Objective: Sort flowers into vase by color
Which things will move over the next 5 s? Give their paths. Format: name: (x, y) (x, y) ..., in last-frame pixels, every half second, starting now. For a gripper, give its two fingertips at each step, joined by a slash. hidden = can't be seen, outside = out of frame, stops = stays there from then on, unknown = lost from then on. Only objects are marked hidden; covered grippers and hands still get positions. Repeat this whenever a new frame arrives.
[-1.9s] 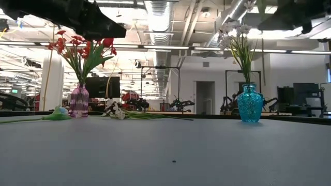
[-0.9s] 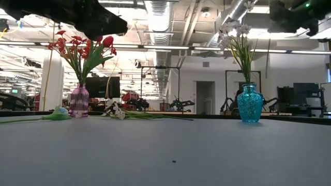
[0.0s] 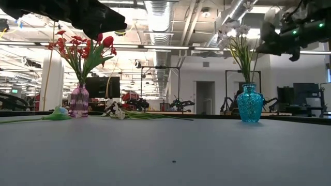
white tulip with green leaves: (260, 51) (261, 61) (261, 64) stops
white tulip with green leaves: (39, 117) (39, 117) (39, 117) (39, 117) (39, 117) (39, 117) (39, 117) (39, 117) (76, 91) (107, 11) (137, 15)
robot's left gripper: (126, 25)/(125, 20) (126, 26)/(125, 20) (126, 25)/(124, 19) (124, 33)/(121, 27) (94, 82)/(92, 77) (48, 112)/(51, 112) (38, 112)/(41, 113) (35, 123)/(38, 124) (79, 94)/(79, 94) outside outside
robot's right gripper: (256, 51)/(256, 51) (255, 60)/(260, 63) (260, 58)/(267, 62) (266, 58)/(272, 63) (267, 37)/(269, 47) (263, 12)/(257, 28) (263, 22)/(254, 37) (262, 23)/(254, 37) (265, 16)/(255, 32) outside/(222, 8) outside/(168, 15)

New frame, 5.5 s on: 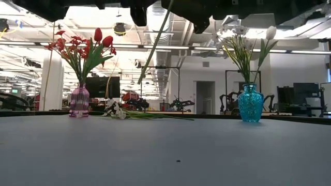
white tulip with green leaves: (167, 18) hidden (254, 25) (260, 31) (263, 35) (260, 34) (257, 37) (257, 40) (260, 41) (259, 50) (258, 56)
robot's left gripper: outside outside (161, 10)/(162, 3) (151, 22)/(151, 16) (150, 24)/(150, 18) (152, 23)/(152, 18) (154, 23)/(155, 18) (155, 25)/(155, 20) (155, 28)/(157, 23) stops
robot's right gripper: outside/(163, 4) (166, 9)/(166, 10) (224, 22)/(224, 22) (259, 38)/(259, 38) (262, 37)/(263, 37) (261, 41)/(261, 41) (253, 42)/(253, 42) (251, 49)/(251, 49) (255, 45)/(255, 45) (255, 54)/(255, 54) (251, 62)/(253, 62)

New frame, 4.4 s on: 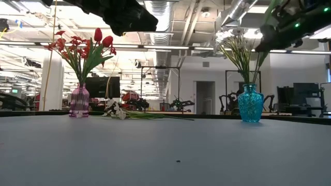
white tulip with green leaves: (260, 49) (258, 56) (258, 59) (255, 60) (257, 60) stops
bunch of small white flowers: (139, 113) (139, 113) (139, 113) (139, 113) (139, 113) (139, 113) (138, 113) (135, 114) (125, 106) (117, 82) (118, 56)
robot's left gripper: (155, 28)/(157, 24) (156, 28)/(157, 23) (155, 30)/(156, 25) (149, 41)/(149, 36) (149, 66)/(152, 64) (162, 101)/(163, 103) (153, 106)/(153, 107) (143, 119)/(143, 122) (143, 110)/(143, 110) (133, 78)/(133, 78) (127, 57)/(127, 57)
robot's right gripper: (256, 50)/(256, 50) (251, 61)/(253, 61) (253, 62)/(255, 63) (254, 61)/(260, 64) (267, 55)/(270, 64) (283, 45)/(279, 55) (290, 44)/(282, 52) (289, 47)/(281, 54) (299, 33)/(286, 47) outside/(272, 12) (192, 28)/(193, 48)

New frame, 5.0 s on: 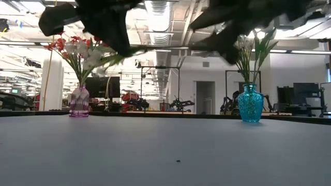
bunch of small white flowers: (118, 56) (120, 49) (121, 48) (124, 42) (130, 30) (168, 21) (221, 4) hidden hidden (266, 4) (270, 11)
robot's left gripper: (127, 57)/(127, 57) (129, 47)/(129, 47) (129, 46)/(129, 46) (131, 44)/(131, 44) (138, 26)/(129, 37) outside outside (105, 20)/(96, 16) (105, 19)/(96, 15) (103, 24)/(92, 19) (102, 26)/(92, 21)
robot's right gripper: (192, 28)/(193, 48) (144, 27)/(146, 51) (140, 34)/(141, 53) (140, 41)/(140, 46) (140, 39)/(140, 40) (174, 27)/(174, 28) outside outside outside (266, 4)/(266, 4) (268, 31)/(269, 31)

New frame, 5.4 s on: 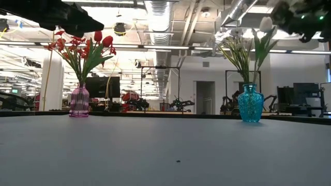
white tulip with green leaves: (261, 64) (261, 63) (261, 63) (261, 63) (260, 62) (257, 61) (256, 60) stops
white tulip with green leaves: (258, 60) (257, 60) (257, 60) (257, 60) (254, 60) (252, 61) (251, 61) (251, 61) stops
bunch of small white flowers: (274, 14) (281, 17) (277, 32) (270, 41) (261, 43) (254, 45) (249, 49) (247, 53) (245, 54) (245, 56) (245, 60)
robot's right gripper: (273, 26)/(274, 26) (278, 21)/(279, 21) (272, 44)/(273, 44) (267, 53)/(267, 53) (258, 59)/(258, 59) (252, 58)/(252, 58) (248, 60)/(248, 61) (244, 65)/(245, 66) (240, 64)/(243, 64) (244, 76)/(246, 76) (248, 78)/(250, 78)

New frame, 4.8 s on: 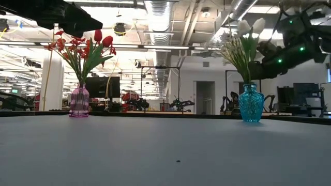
robot's left gripper: (101, 25)/(91, 19) (101, 24)/(90, 18) (101, 24)/(90, 18) (101, 24)/(90, 18) (107, 18)/(98, 10) (122, 28)/(118, 25) (103, 42)/(100, 40) (94, 53)/(91, 50) (92, 58)/(87, 55) (90, 66)/(86, 63) (89, 72)/(85, 69)
robot's right gripper: (244, 79)/(247, 79) (252, 77)/(255, 77) (254, 76)/(261, 77) (250, 60)/(249, 68) outside/(231, 14) (232, 25)/(222, 37) (240, 51)/(238, 53) (244, 66)/(244, 67) (247, 85)/(247, 85) (252, 90)/(251, 90) (252, 90)/(252, 90)

